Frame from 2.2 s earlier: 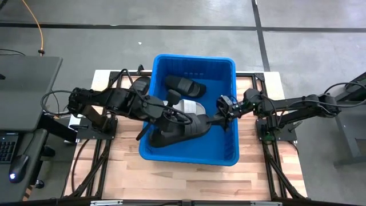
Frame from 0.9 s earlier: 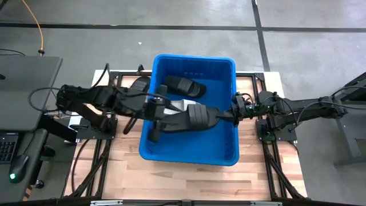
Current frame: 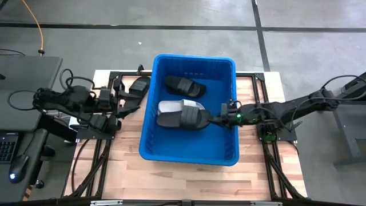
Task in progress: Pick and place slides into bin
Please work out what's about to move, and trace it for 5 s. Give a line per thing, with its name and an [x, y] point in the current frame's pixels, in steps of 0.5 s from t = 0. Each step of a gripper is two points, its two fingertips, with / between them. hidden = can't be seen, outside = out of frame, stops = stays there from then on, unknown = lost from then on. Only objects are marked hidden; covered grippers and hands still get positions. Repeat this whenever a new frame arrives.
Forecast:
black slide sandal: [184, 119] [179, 128] [179, 130] [178, 134] stops
robot's left gripper: [141, 98]/[140, 107] [131, 98]/[130, 105] [133, 100]/[133, 108] [133, 101]/[132, 109] [133, 102]/[132, 109] [133, 101]/[132, 109] [133, 104]/[132, 112] [134, 99]/[134, 107] [124, 85]/[129, 89] [126, 91]/[129, 90] [124, 88]/[127, 86]
robot's right gripper: [208, 119]/[208, 119] [197, 127]/[197, 127] [194, 132]/[194, 132] [196, 137]/[196, 137] [200, 134]/[201, 134] [194, 138]/[202, 139] [195, 138]/[205, 139] [190, 134]/[199, 136] [201, 112]/[208, 112] [210, 105]/[215, 103] [211, 109]/[215, 106]

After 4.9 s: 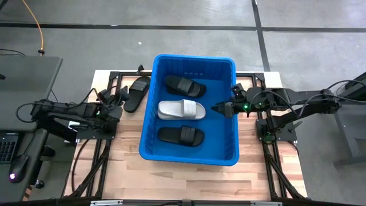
black slide sandal: [137, 94] [137, 94] [137, 93] [138, 93] [138, 92] [138, 92] [138, 91] [138, 89] [137, 85] [129, 81] [121, 78]
robot's left gripper: [124, 88]/[127, 86] [130, 87]/[133, 84] [133, 90]/[136, 87] [133, 92]/[135, 88] [137, 89]/[140, 83] [138, 90]/[141, 83] [134, 87]/[138, 80] [140, 84]/[141, 82] [146, 79]/[146, 79] [138, 70]/[138, 70] [123, 79]/[123, 79]

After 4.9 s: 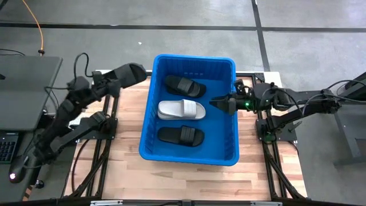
black slide sandal: [122, 77] [127, 81] [147, 82] [165, 85] [168, 100] [172, 103] [174, 103] [177, 107] [180, 117] [182, 125] [180, 130]
robot's left gripper: [126, 77]/[126, 77] [121, 81]/[121, 81] [136, 70]/[136, 70] [161, 86]/[161, 86] [167, 100]/[167, 100] [170, 104]/[170, 104] [172, 104]/[172, 104] [169, 103]/[169, 104] [140, 84]/[139, 85] [105, 79]/[105, 81] [104, 80]/[103, 82]
robot's right gripper: [210, 102]/[212, 99] [205, 107]/[206, 103] [201, 95]/[205, 95] [201, 100]/[206, 98] [200, 103]/[206, 97] [189, 108]/[194, 102] [184, 111]/[187, 108] [193, 114]/[193, 113] [203, 115]/[203, 115] [200, 131]/[200, 131] [194, 135]/[194, 135]

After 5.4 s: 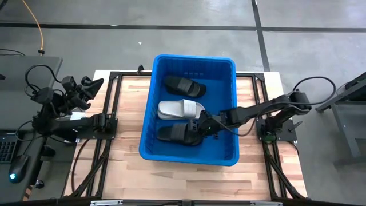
robot's left gripper: [104, 80]/[103, 81] [104, 79]/[104, 81] [104, 79]/[103, 81] [104, 80]/[104, 81] [105, 82]/[105, 84] [103, 82]/[102, 84] [104, 82]/[104, 84] [100, 85]/[98, 88] [111, 98]/[109, 102] [124, 101]/[123, 105] [136, 102]/[136, 105]
robot's right gripper: [191, 135]/[191, 135] [196, 135]/[197, 135] [196, 136]/[197, 137] [194, 136]/[200, 137] [195, 142]/[203, 144] [187, 122]/[191, 120] [195, 123]/[199, 121] [197, 130]/[195, 121] [214, 133]/[209, 124] [237, 129]/[232, 119] [244, 126]/[239, 117]

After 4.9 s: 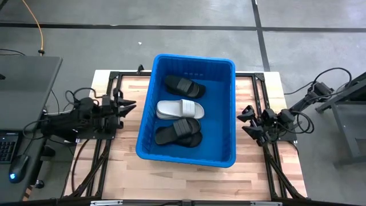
robot's left gripper: [135, 102]/[135, 105] [135, 99]/[136, 102] [137, 99]/[138, 101] [138, 101]/[139, 104] [142, 104]/[143, 107] stops
robot's right gripper: [243, 127]/[238, 118] [250, 120]/[246, 111] [248, 117]/[245, 109] [244, 119]/[242, 110] [240, 117]/[240, 109] [238, 115]/[238, 107] [234, 116]/[237, 108] [233, 117]/[236, 109] [235, 115]/[237, 108] stops

